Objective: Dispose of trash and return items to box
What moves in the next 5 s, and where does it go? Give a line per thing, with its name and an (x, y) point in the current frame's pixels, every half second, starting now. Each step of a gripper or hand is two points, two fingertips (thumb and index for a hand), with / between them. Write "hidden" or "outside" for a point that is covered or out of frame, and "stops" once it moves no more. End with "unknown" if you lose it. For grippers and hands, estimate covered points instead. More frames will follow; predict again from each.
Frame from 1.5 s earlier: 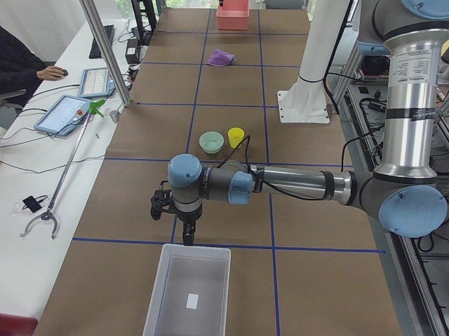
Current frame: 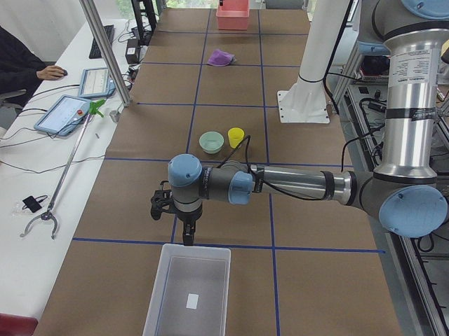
pale green bowl: (211, 142) (211, 142) (211, 142) (211, 142) hidden hidden (211, 142) (211, 142) (211, 142) (211, 142) (199, 144)
human hand: (60, 70)/(67, 73) (59, 69)/(65, 72) (57, 67)/(63, 70) (54, 68)/(59, 70) (46, 73)/(50, 75) stops
robot's left gripper: (190, 243)/(193, 218) (190, 242)/(193, 217) (190, 240)/(192, 216) (184, 227)/(188, 203) (177, 203)/(180, 181) (195, 169)/(193, 150) (207, 158)/(203, 142) (212, 157)/(208, 142) (211, 155)/(209, 147) (212, 150)/(212, 150) (208, 146)/(208, 146)

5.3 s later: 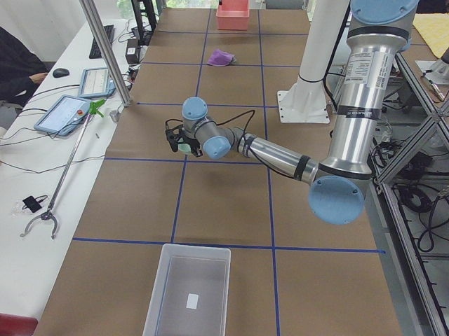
pale green bowl: (188, 145) (185, 186) (182, 227) (182, 262) (190, 283) (197, 302) (199, 311) (200, 318) stops
robot's left gripper: (194, 153)/(194, 153) (180, 191)/(180, 191) (178, 238)/(177, 237) (187, 286)/(187, 286) (201, 314)/(201, 313) (203, 326)/(203, 325) outside/(198, 325) (172, 332)/(170, 297) (165, 270)/(164, 238) (185, 203)/(180, 179) (196, 179)/(190, 158)
robot's right gripper: (221, 6)/(223, 1) (221, 6)/(222, 1) (221, 6)/(222, 1) (221, 6)/(222, 1) (221, 6)/(222, 1) (221, 6)/(222, 1) (221, 6)/(222, 1) (221, 6)/(222, 1) (221, 7)/(222, 1) (220, 12)/(220, 7) (216, 34)/(217, 28)

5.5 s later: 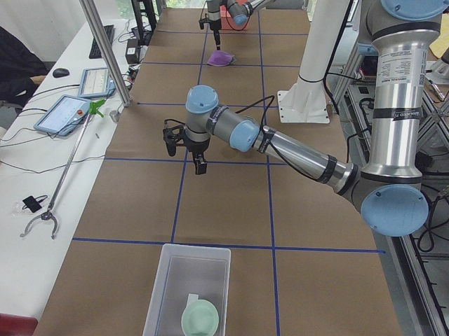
yellow cup: hidden hidden (236, 138) (236, 138) (236, 138) (236, 138) (236, 138) (237, 133) (240, 126) (233, 110) (219, 110)
purple cloth: (221, 58) (219, 59) (217, 60) (215, 50) (213, 36) (212, 23) (212, 15) (215, 10) (219, 7) (224, 3) (227, 4)
robot's left gripper: (198, 173)/(192, 153) (198, 172)/(192, 152) (200, 170)/(194, 150) (207, 156)/(202, 138) (222, 143)/(217, 127) (234, 144)/(230, 129) (239, 147)/(236, 134) (238, 145)/(237, 140) (241, 133)/(241, 132) (237, 113)/(237, 113) (221, 112)/(221, 112)
robot's right gripper: (219, 51)/(218, 45) (221, 58)/(220, 53) (218, 57)/(218, 57) (210, 44)/(210, 44) (208, 26)/(208, 26) (212, 17)/(212, 17) (214, 9)/(214, 9) (216, 6)/(216, 5) (220, 2)/(220, 2) outside outside

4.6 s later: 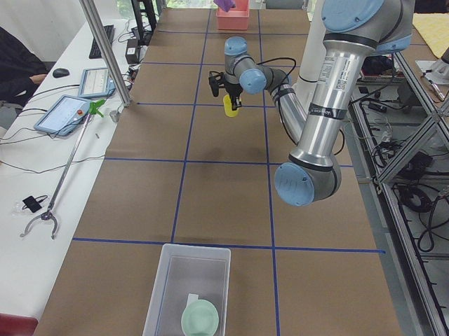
yellow cup: (231, 106) (215, 112) (193, 136) (178, 184) (181, 237) (189, 265) hidden hidden hidden hidden (196, 270)
purple cloth: (225, 2) (228, 4) (229, 10) stops
robot's left gripper: (234, 111)/(233, 110) (217, 115)/(217, 114) (193, 136)/(194, 136) (173, 189)/(173, 188) (179, 251)/(179, 250) (189, 283)/(189, 282) (190, 283)/(190, 282) (193, 275)/(193, 274) (196, 273)/(196, 272) (199, 285)/(198, 264) (190, 277)/(192, 250)

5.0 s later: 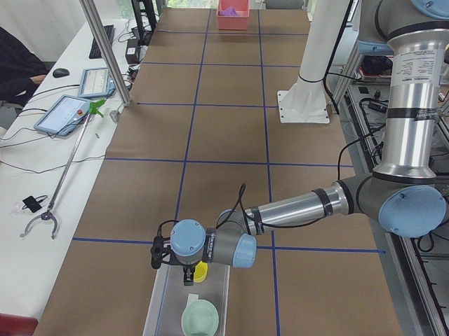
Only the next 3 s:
robot's left gripper: (189, 275)/(191, 248) (177, 241)/(182, 215) (184, 216)/(189, 192) (196, 225)/(200, 201) (203, 235)/(205, 210) stops
robot's right gripper: (223, 1)/outside (224, 1)/outside (226, 2)/outside (227, 5)/(228, 0) stops

